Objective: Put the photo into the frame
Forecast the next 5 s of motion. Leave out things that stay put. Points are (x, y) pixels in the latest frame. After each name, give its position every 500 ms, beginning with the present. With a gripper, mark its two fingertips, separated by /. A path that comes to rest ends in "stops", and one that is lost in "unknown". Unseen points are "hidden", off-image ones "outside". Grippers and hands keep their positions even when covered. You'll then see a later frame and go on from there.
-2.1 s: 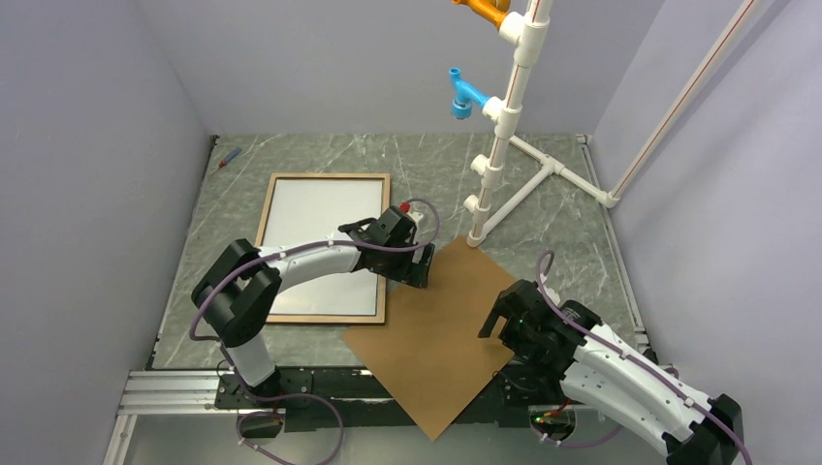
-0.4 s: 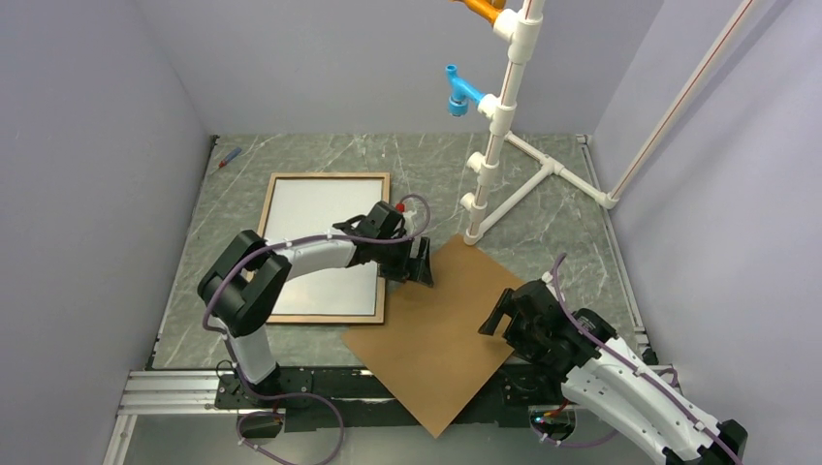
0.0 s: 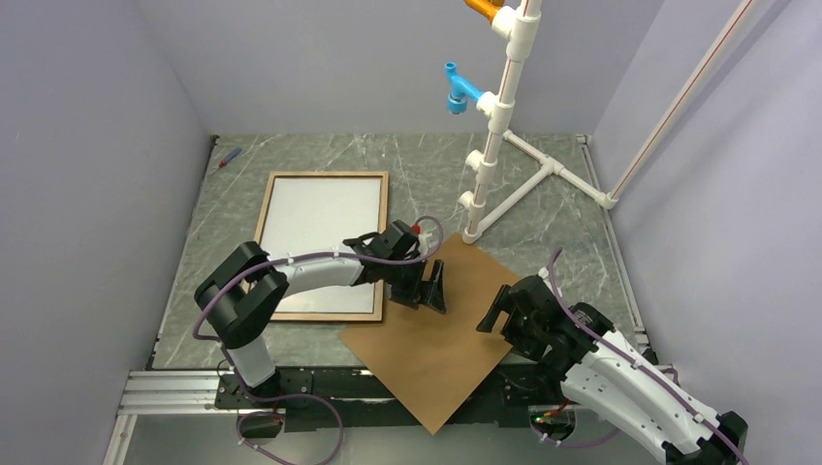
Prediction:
wooden picture frame with white sheet: (320, 243) (320, 243) (311, 242) (306, 241) (305, 241) (303, 241) (300, 241) (296, 241) (293, 242) stops
brown backing board: (441, 326) (441, 328) (441, 328) (445, 330) (448, 340) (435, 345) (424, 333) (413, 322) (407, 315) (406, 315) (419, 311)
robot's left gripper: (419, 307)/(445, 311) (394, 289)/(426, 299) (368, 287)/(401, 297) (388, 302)/(419, 310) (387, 323)/(418, 331) (369, 336)/(403, 343) (357, 334)/(392, 338) (362, 326)/(395, 327) (368, 319)/(398, 319) (371, 303)/(399, 302) (337, 285)/(367, 280)
robot's right gripper: (480, 326)/(512, 347) (479, 330)/(511, 351) (479, 330)/(511, 352) (483, 330)/(515, 351) (486, 335)/(521, 353) (473, 329)/(507, 344) (463, 308)/(493, 323) (445, 284)/(468, 296) (434, 283)/(450, 292) (445, 290)/(445, 290) (461, 285)/(461, 286)

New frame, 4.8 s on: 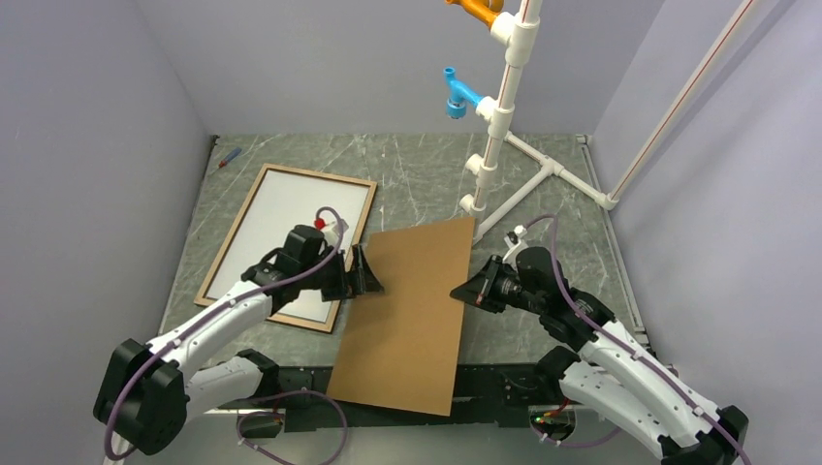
wooden picture frame with white sheet: (289, 243) (289, 243) (312, 242) (337, 241) (351, 240) stops
brown backing board: (406, 315) (432, 306) (455, 300) (478, 293) (485, 295) (481, 301) (470, 299) (457, 295) (454, 291) (464, 280) (471, 266)
white pipe stand with coloured taps: (501, 126) (501, 126) (501, 126) (501, 126) (501, 126) (501, 126) (496, 124) (480, 121) stops
robot's left gripper: (356, 294)/(383, 289) (326, 286)/(356, 283) (343, 290)/(355, 292) (387, 289)/(392, 289) (409, 285)/(414, 285) (399, 277)/(433, 276) (364, 266)/(401, 264) (359, 251)/(395, 247) (362, 257)/(397, 253) stops
robot's right gripper: (452, 292)/(453, 292) (474, 283)/(475, 283) (502, 270)/(503, 270) (525, 271)/(526, 271) (532, 274)/(532, 275) (523, 276)/(523, 277) (499, 263)/(500, 263) (481, 253)/(482, 253) (479, 254)/(480, 255) (482, 240)/(483, 240) (481, 228)/(482, 228)

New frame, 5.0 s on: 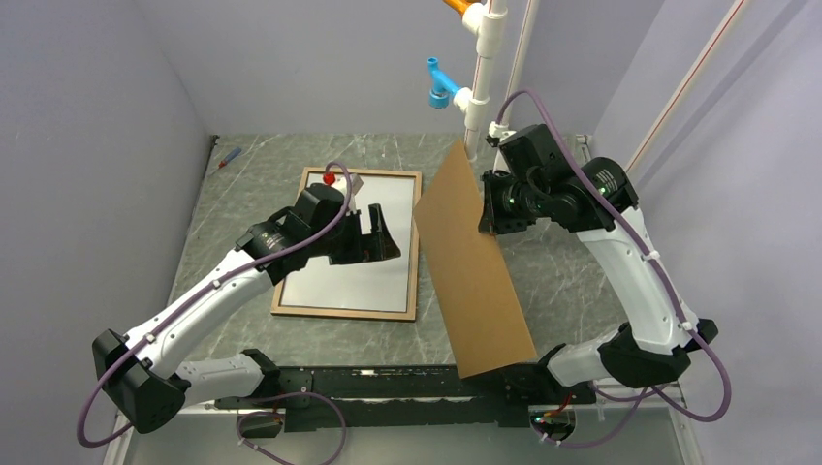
brown backing board: (471, 266) (468, 269) (458, 272) (444, 276) (430, 277) (417, 278) (403, 279) (376, 266) (385, 257) (390, 253) (395, 252)
robot's left gripper: (366, 256)/(399, 252) (380, 258)/(410, 252) (388, 257)/(414, 251) (389, 253)/(413, 247) (394, 256)/(416, 249) (385, 261)/(392, 259) (369, 257)/(369, 257) (336, 254)/(336, 254) (332, 251)/(332, 251) (329, 247)/(329, 247) (327, 242)/(327, 242)
robot's right gripper: (481, 228)/(482, 228) (478, 232)/(479, 232) (446, 231)/(464, 231) (425, 237)/(446, 239) (426, 235)/(449, 237) (430, 237)/(455, 239) (440, 250)/(473, 254) (440, 264)/(467, 271) (447, 254)/(460, 259) (454, 245)/(454, 243) (459, 246)/(458, 245)

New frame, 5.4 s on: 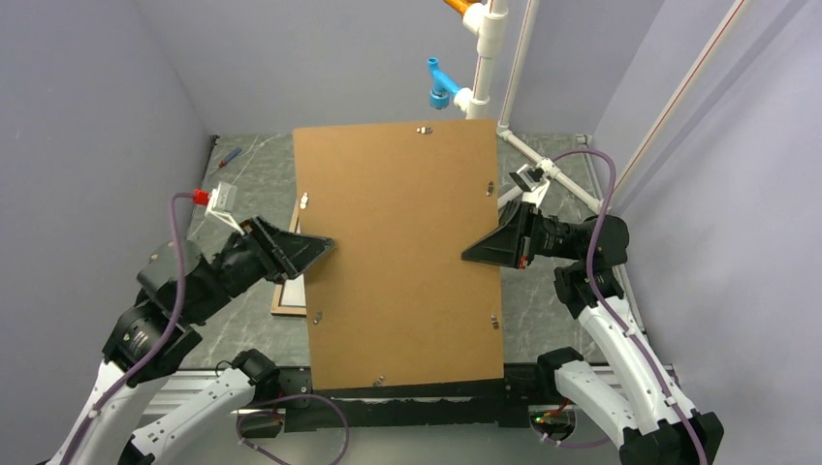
wooden picture frame with white sheet: (352, 240) (352, 240) (352, 240) (352, 240) (355, 239) (363, 241) (371, 247) (380, 253) stops
brown backing board: (398, 254) (411, 256) (444, 279) (458, 292) (470, 288) (475, 280) (469, 275) (464, 271) (454, 273) (440, 282) (432, 286)
robot's left gripper: (322, 240)/(334, 237) (297, 245)/(332, 234) (280, 268)/(321, 259) (266, 304)/(302, 295) (276, 297)/(301, 291) (300, 296)/(302, 296) (322, 305)/(323, 304) (319, 317)/(320, 317) (297, 325)/(332, 322) (303, 310)/(331, 304) (317, 307)/(326, 305)
robot's right gripper: (461, 253)/(461, 252) (462, 250)/(462, 250) (478, 269)/(478, 269) (487, 283)/(488, 283) (500, 289)/(500, 289) (521, 273)/(521, 273) (528, 261)/(528, 261) (517, 260)/(517, 260) (488, 274)/(488, 274) (471, 276)/(471, 276) (466, 276)/(466, 276)

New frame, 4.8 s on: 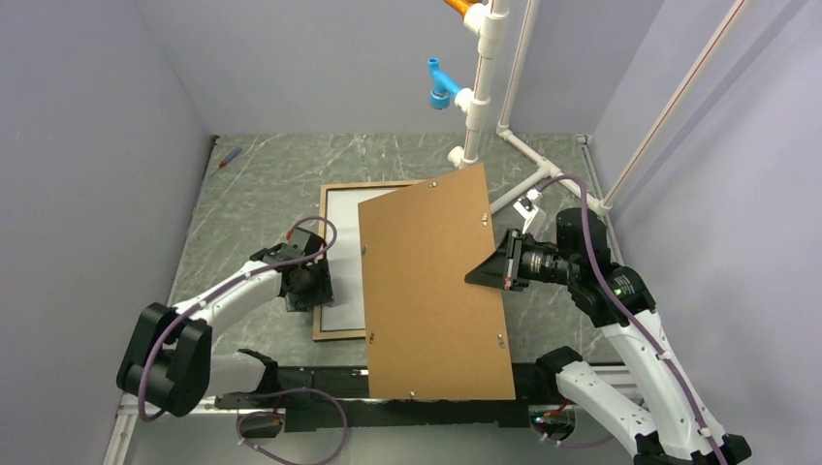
wooden picture frame with white sheet: (384, 256) (383, 259) (381, 269) (383, 276) (384, 277) (384, 277) (384, 277) (384, 277) (384, 277) (381, 272) (373, 268)
brown backing board: (432, 286) (432, 288) (432, 290) (432, 290) (432, 289) (424, 285) (411, 280) (399, 277) (391, 274) (390, 269) (387, 264)
robot's left gripper: (308, 309)/(330, 304) (321, 306)/(322, 305) (318, 325)/(319, 325) (319, 332)/(321, 332) (295, 322)/(333, 313) (303, 279)/(338, 266) (299, 289)/(333, 276) (289, 295)/(323, 282) (298, 298)/(322, 290) (315, 290)/(315, 290) (301, 284)/(301, 283)
robot's right gripper: (467, 276)/(467, 277) (465, 277)/(466, 277) (464, 277)/(464, 278) (464, 277)/(464, 277) (461, 276)/(461, 276) (451, 271)/(452, 272) (440, 266)/(440, 266) (422, 262)/(423, 262) (418, 256)/(419, 256) (417, 250)/(417, 250) (413, 244)/(413, 245)

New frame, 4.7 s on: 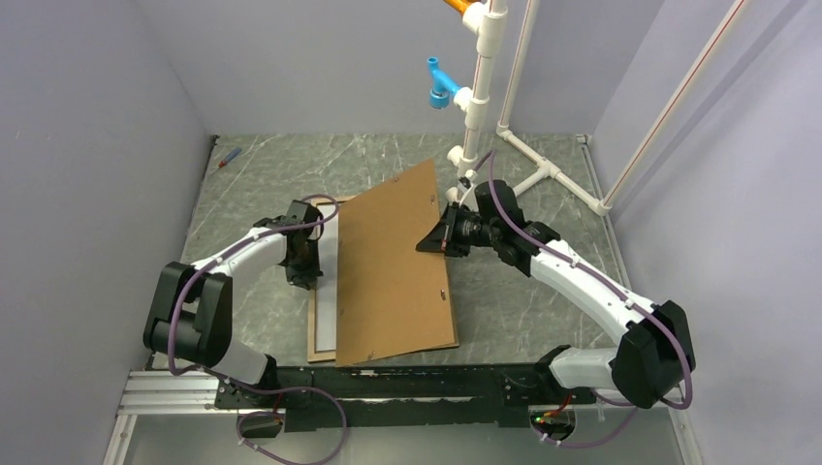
brown backing board: (390, 266) (384, 263) (384, 261) (400, 266) (409, 271) (402, 266) (395, 262) (389, 263) (381, 266) stops
white pipe stand with coloured taps: (477, 121) (468, 117) (467, 117) (467, 117) (467, 117) (467, 117) (467, 117) (467, 117) (465, 116) (457, 114) (457, 114)
robot's left gripper: (312, 287)/(312, 287) (290, 284)/(309, 282) (300, 289)/(311, 288) (310, 286)/(311, 286) (314, 293)/(315, 292) (292, 300)/(323, 298) (274, 282)/(308, 275) (269, 282)/(302, 273) (278, 287)/(310, 279) stops
robot's right gripper: (418, 246)/(419, 246) (411, 243)/(411, 243) (412, 241)/(412, 242) (427, 247)/(428, 248) (435, 254)/(436, 254) (431, 249)/(431, 249) (421, 241)/(422, 242) (413, 245)/(414, 245) (408, 245)/(408, 245) (402, 241)/(402, 241) (401, 239)/(402, 239)

